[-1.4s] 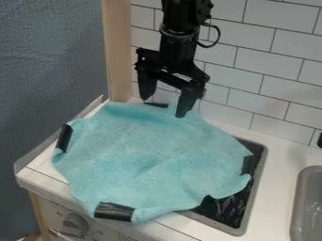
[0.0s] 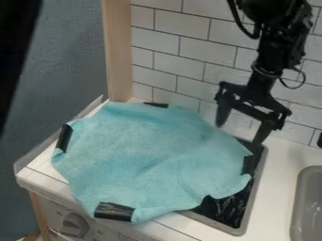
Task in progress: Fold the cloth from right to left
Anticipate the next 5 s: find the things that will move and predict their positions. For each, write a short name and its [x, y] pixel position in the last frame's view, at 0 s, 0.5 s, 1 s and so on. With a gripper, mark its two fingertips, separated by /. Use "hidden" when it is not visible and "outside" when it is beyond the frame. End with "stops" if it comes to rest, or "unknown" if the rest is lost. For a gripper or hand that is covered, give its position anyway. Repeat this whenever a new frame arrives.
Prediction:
light blue cloth with black tape: [148, 161] [148, 161] [148, 161] [149, 161] [149, 161] [151, 162] [149, 161] [139, 161] [135, 160] [133, 160] [132, 159]
black robot gripper: [219, 126]/[256, 145] [235, 153]/[271, 169] [245, 169]/[278, 183] [246, 169]/[270, 179] [250, 171]/[257, 174] [255, 170]/[260, 172] [250, 149]/[255, 151] [219, 129]/[225, 131] [191, 133]/[198, 134] [169, 141]/[175, 142] [155, 146]/[162, 146]

